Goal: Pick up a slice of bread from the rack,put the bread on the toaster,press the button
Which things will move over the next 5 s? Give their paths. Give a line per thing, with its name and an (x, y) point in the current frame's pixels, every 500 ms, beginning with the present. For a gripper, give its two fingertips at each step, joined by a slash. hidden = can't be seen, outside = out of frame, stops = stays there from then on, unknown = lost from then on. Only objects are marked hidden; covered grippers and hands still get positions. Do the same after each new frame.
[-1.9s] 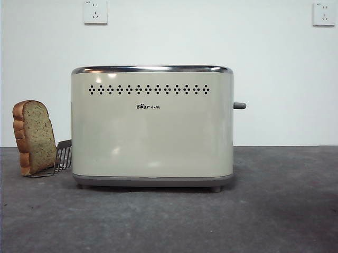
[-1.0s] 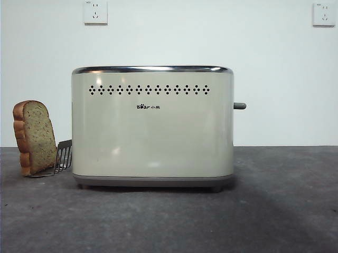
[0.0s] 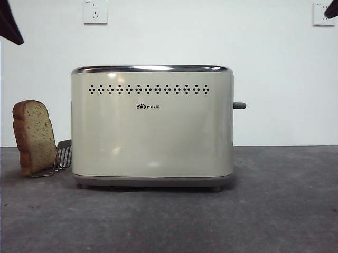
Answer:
slice of bread: (34, 138) (34, 138) (34, 138) (34, 138) (34, 138) (42, 134) (51, 57) (91, 10) (129, 5) (143, 22) (148, 48)
left gripper: (19, 45)/(23, 43) (16, 57)/(31, 54) (1, 88)/(42, 82) (10, 117)/(46, 110) (26, 113)/(41, 112) (36, 108)/(45, 109) (38, 32)/(47, 32) outside outside outside (148, 37)/(150, 36)
right gripper: (325, 14)/(327, 17) (318, 2)/(321, 5) (320, 3)/(322, 6) (322, 7)/(324, 10) (321, 10)/(323, 13) (321, 10)/(323, 13) (322, 11)/(325, 15) (324, 13)/(327, 16) stops

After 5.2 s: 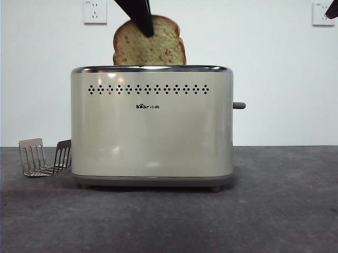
slice of bread: (150, 59) (152, 79) (153, 81) (153, 81) (153, 81) (153, 81) (153, 81) (154, 91) (154, 104) (155, 107) (155, 108)
grey toaster lever: (240, 106) (240, 109) (240, 110) (240, 110) (240, 110) (240, 110) (240, 110) (240, 119) (240, 133) (240, 138) (240, 139)
left gripper: (148, 37)/(150, 36) (151, 57)/(153, 57) outside outside outside outside outside outside outside outside outside
right gripper: (326, 15)/(329, 18) (326, 15)/(329, 18) (312, 15)/(314, 18) (286, 14)/(288, 17) (270, 45)/(272, 47) (255, 70)/(257, 72) (241, 94)/(242, 96) (236, 113)/(237, 115) (234, 126)/(236, 129) (234, 132)/(235, 134) (235, 132)/(237, 134)

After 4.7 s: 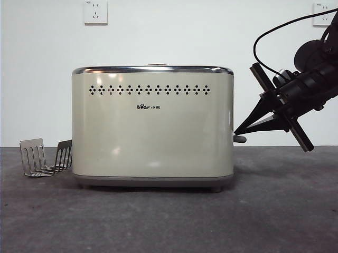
slice of bread: (155, 108) (155, 108) (154, 89) (153, 78) stops
grey toaster lever: (240, 139) (240, 138) (240, 118) (240, 107) stops
right gripper: (234, 132)/(236, 135) (236, 132)/(238, 134) (249, 67)/(251, 70) outside outside outside outside outside outside outside outside

